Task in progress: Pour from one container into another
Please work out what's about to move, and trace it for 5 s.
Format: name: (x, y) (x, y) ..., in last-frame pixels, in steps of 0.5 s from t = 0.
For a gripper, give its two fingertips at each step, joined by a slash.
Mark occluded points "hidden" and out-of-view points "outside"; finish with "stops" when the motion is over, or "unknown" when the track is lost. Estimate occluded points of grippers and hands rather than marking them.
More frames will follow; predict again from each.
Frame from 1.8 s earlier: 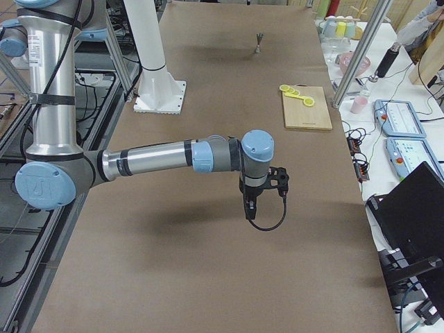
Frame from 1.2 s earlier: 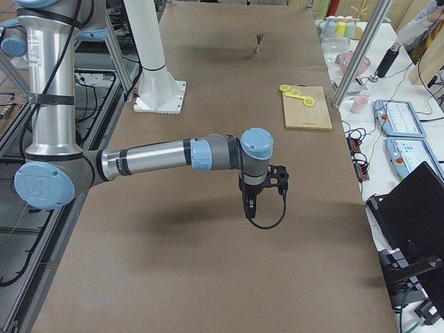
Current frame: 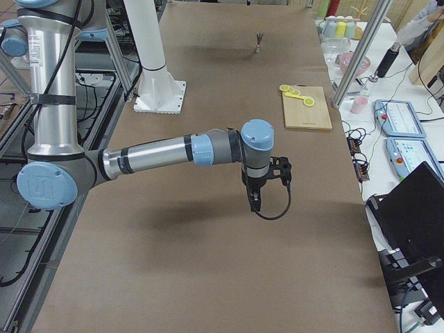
robot's left gripper: (245, 2)/(247, 7) (246, 2)/(248, 7) (247, 1)/(249, 6) (248, 2)/(252, 6) (250, 2)/(256, 5) (249, 5)/(255, 9) (247, 7)/(253, 11) (247, 7)/(255, 11) (247, 8)/(256, 12) (247, 13)/(254, 18) (245, 21)/(252, 26)
robot's right gripper: (252, 186)/(254, 209) (255, 183)/(260, 205) (258, 177)/(264, 199) (259, 170)/(267, 191) (260, 165)/(270, 185) (256, 161)/(270, 178) (251, 159)/(268, 172) (247, 154)/(265, 164) (238, 162)/(256, 170) (242, 160)/(261, 167) (248, 157)/(267, 162)

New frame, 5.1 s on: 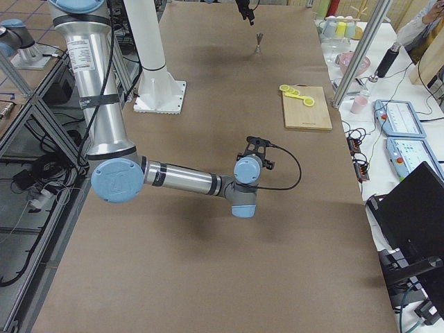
robot's left gripper: (245, 22)/(251, 27) (243, 25)/(249, 31) (243, 28)/(248, 34) (245, 27)/(250, 34) (249, 29)/(253, 36) (249, 33)/(253, 41) (250, 35)/(254, 42) (253, 34)/(258, 42) (256, 36)/(260, 44) stops
robot's right gripper: (248, 156)/(267, 161) (248, 157)/(268, 162) (244, 156)/(264, 159) (241, 158)/(260, 160) (242, 162)/(262, 165) (239, 165)/(258, 166) (240, 161)/(259, 162) (242, 161)/(261, 163) (242, 161)/(260, 162) stops

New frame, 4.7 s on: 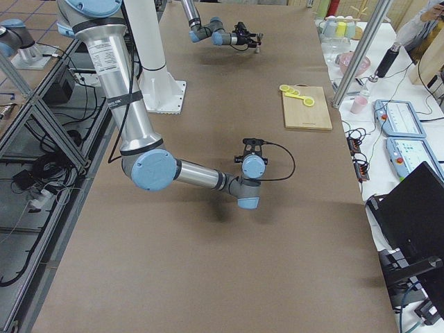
steel jigger: (259, 43) (259, 43) (259, 43) (259, 43) (259, 43) (259, 43) (263, 37) (266, 36) (268, 35) (268, 49) (267, 61)
robot's left gripper: (256, 37)/(260, 44) (256, 38)/(261, 45) (258, 40)/(262, 46) (259, 41)/(262, 46) (259, 41)/(262, 46) (260, 42)/(262, 45) (263, 38)/(264, 40) (268, 36)/(269, 38) (271, 43)/(271, 45) (273, 53)/(272, 55) (270, 64)/(268, 66)

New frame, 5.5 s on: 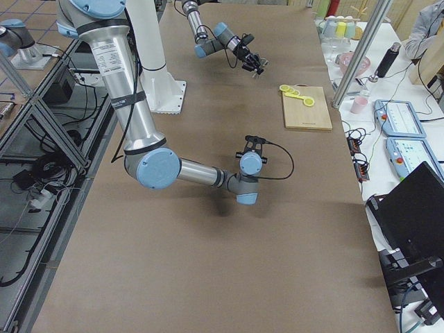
steel jigger: (260, 69) (255, 72) (250, 76) (246, 78) (242, 78) (239, 79) (238, 80) (237, 80) hidden hidden hidden
small clear glass cup: hidden hidden hidden hidden hidden hidden hidden (253, 119) (249, 113) (245, 102) (244, 93)
robot's left gripper: (263, 73)/(261, 75) (258, 78)/(255, 80) (254, 78)/(252, 80) (246, 83)/(243, 85) (245, 82)/(241, 83) (244, 83)/(240, 84) (241, 85)/(237, 87) stops
robot's right gripper: (245, 155)/(258, 157) (246, 155)/(257, 158) (247, 154)/(256, 156) (251, 151)/(261, 152) (253, 146)/(263, 146) (254, 142)/(264, 142) (255, 132)/(265, 133) (249, 126)/(260, 125) (246, 117)/(256, 116) (239, 105)/(249, 104) (239, 94)/(249, 94)

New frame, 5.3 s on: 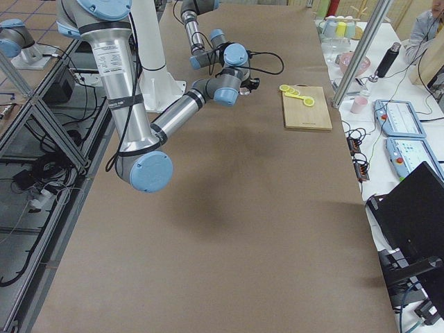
small clear glass cup: (244, 88) (245, 87) (246, 85) (248, 82) (245, 81) (242, 81) (239, 81) stops
robot's right gripper: (240, 92)/(250, 91) (240, 91)/(250, 91) (241, 88)/(251, 88) (243, 86)/(253, 86) (243, 85)/(253, 85) (239, 85)/(248, 85) (235, 85)/(245, 85) stops

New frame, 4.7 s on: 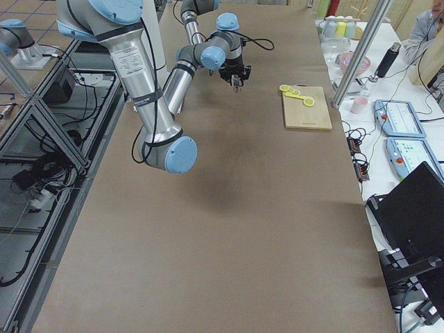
small clear glass cup: (237, 80) (237, 80) (237, 81) (237, 81) (236, 80) (236, 78) (236, 77) (235, 77) (234, 73) (234, 70) (238, 71)
robot's right gripper: (232, 85)/(242, 85) (232, 86)/(241, 86) (232, 86)/(242, 87) (233, 87)/(242, 87) (234, 86)/(243, 86) (232, 85)/(242, 85) (231, 84)/(240, 84) (231, 84)/(240, 84) (229, 79)/(238, 79) (229, 76)/(239, 76) (234, 76)/(244, 77)

